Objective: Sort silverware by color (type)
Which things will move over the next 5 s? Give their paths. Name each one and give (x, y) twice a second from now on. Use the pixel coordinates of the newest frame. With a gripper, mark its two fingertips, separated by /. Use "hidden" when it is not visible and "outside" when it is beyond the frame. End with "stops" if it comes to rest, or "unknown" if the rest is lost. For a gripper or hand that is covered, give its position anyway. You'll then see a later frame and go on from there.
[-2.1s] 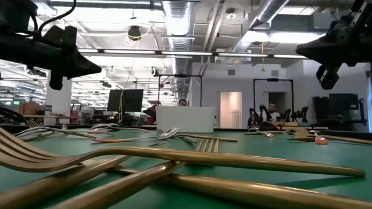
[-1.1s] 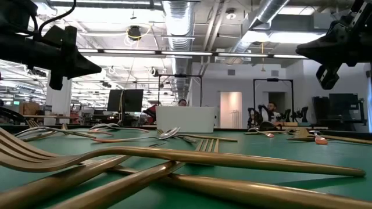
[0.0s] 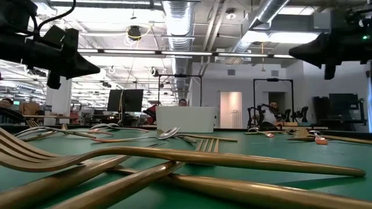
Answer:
gold fork: (332, 138) (332, 138) (332, 138) (332, 138) (332, 138) (318, 126) (310, 103) (313, 76) (316, 49) (331, 33) (365, 23)
silver spoon with red handle: (319, 138) (319, 138) (319, 138) (319, 138) (319, 138) (313, 131) (321, 130) (339, 137) (357, 143) stops
robot's left gripper: (99, 70)/(99, 70) (105, 55)/(105, 55) (113, 63)/(114, 61) (117, 69)/(118, 66) (116, 72)/(118, 68) (116, 72)/(118, 68) (116, 70)/(118, 66) (117, 65)/(118, 61) (120, 54)/(121, 49) (144, 45)/(145, 40) (158, 31)/(159, 26)
robot's right gripper: (289, 52)/(290, 55) (292, 63)/(294, 64) (285, 93)/(287, 94) (291, 115)/(298, 116) (295, 135)/(304, 134) (273, 122)/(274, 122) (262, 56)/(262, 57) (276, 30)/(276, 31) (279, 16)/(279, 17) (289, 7)/(289, 9) (361, 16)/(361, 18)

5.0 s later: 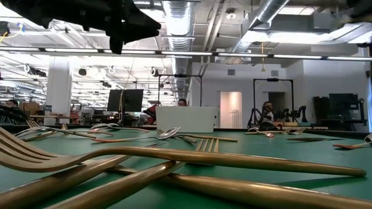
robot's left gripper: (158, 31)/(159, 26) (153, 36)/(155, 31) (154, 37)/(156, 32) (158, 31)/(160, 27) (157, 34)/(160, 30) (157, 35)/(160, 31) (157, 35)/(160, 31) (157, 35)/(160, 31) (157, 35)/(160, 31) (156, 36)/(159, 33) (148, 41)/(151, 38)
robot's right gripper: (361, 16)/(361, 18) outside outside outside outside outside outside outside outside outside (303, 66)/(312, 71)

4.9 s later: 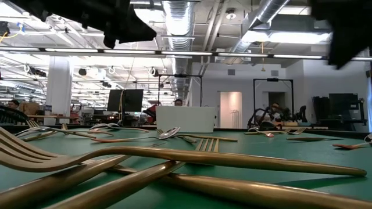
gold knife: (314, 139) (314, 139) (314, 139) (314, 139) (314, 139) (314, 139) (313, 139) (311, 139) (310, 139) (300, 136) (284, 137)
robot's left gripper: (152, 37)/(155, 35) (130, 66)/(132, 66) (126, 70)/(129, 71) (127, 74)/(130, 74) (127, 74)/(130, 74) (125, 78)/(128, 78) (125, 78)/(128, 78) (125, 78)/(128, 77) (127, 77)/(130, 77) (128, 78)/(131, 77) (140, 65)/(142, 63)
robot's right gripper: (326, 66)/(335, 71) (266, 89)/(276, 89) (250, 113)/(260, 114) (216, 104)/(223, 108) (244, 122)/(252, 121) (303, 122)/(300, 119) (324, 146)/(316, 143) (307, 133)/(304, 133) (321, 141)/(310, 137) (316, 145)/(316, 145) (246, 99)/(246, 99)

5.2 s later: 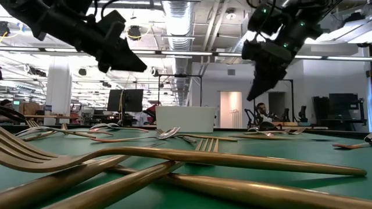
gold knife: (277, 138) (277, 138) (276, 138) (271, 137) (259, 137) (254, 137) (253, 137) (253, 137) (253, 137) (251, 137) (247, 136)
robot's left gripper: (144, 70)/(146, 68) (149, 86)/(151, 85) (148, 85)/(150, 85) (148, 85)/(151, 84) (153, 77)/(155, 76) (153, 77)/(155, 76) (153, 77)/(155, 76) (151, 81)/(153, 81) (148, 86)/(150, 86) (145, 91)/(147, 91) (144, 91)/(146, 91)
robot's right gripper: (249, 100)/(249, 101) (270, 125)/(270, 125) (264, 144)/(265, 144) (248, 133)/(248, 133) (241, 122)/(242, 123) (259, 140)/(261, 139) (255, 139)/(256, 139) (262, 142)/(262, 141) (260, 138)/(260, 138) (251, 121)/(253, 121) (237, 135)/(240, 135)

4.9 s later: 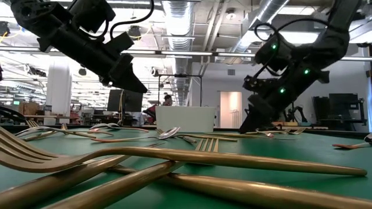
gold knife: (248, 136) (247, 136) (247, 136) (249, 84) (250, 67) (252, 68) (253, 71) (253, 72) (254, 73) (247, 75) (216, 86)
robot's left gripper: (144, 91)/(146, 91) (144, 91)/(146, 90) (144, 91)/(146, 91) (146, 87)/(149, 87) (173, 52)/(176, 47) (201, 50)/(206, 56) (199, 52)/(202, 62) (208, 46)/(209, 59) (216, 66)/(216, 80) (216, 73)/(216, 73) (183, 88)/(183, 88)
robot's right gripper: (238, 132)/(242, 132) (232, 144)/(234, 144) (230, 141)/(230, 141) (224, 72)/(224, 73) (226, 57)/(226, 58) (227, 63)/(227, 65) (227, 66)/(228, 67) (227, 67)/(228, 68) (228, 68)/(228, 69) (228, 68)/(228, 70) (231, 56)/(234, 61)

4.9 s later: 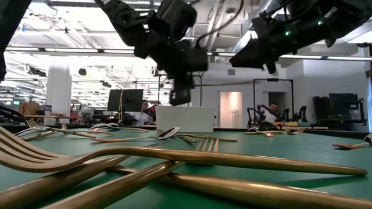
gold knife: (224, 84) (185, 93) (170, 104) hidden hidden hidden hidden hidden hidden hidden hidden
robot's left gripper: (192, 85)/(192, 85) (156, 89)/(156, 89) (152, 94)/(152, 95) (155, 82)/(154, 89) (152, 82)/(154, 85) (147, 87)/(148, 88) (166, 66)/(168, 66) (148, 87)/(152, 87) (149, 89)/(152, 89) (157, 84)/(158, 82) (157, 85)/(158, 86)
robot's right gripper: (230, 60)/(232, 64) (234, 68)/(238, 72) (233, 69)/(237, 74) (233, 68)/(237, 73) (235, 66)/(238, 72) (236, 65)/(237, 70) (232, 63)/(235, 67) (232, 65)/(235, 70) (232, 66)/(235, 70) (228, 80)/(231, 84) (227, 79)/(231, 82)

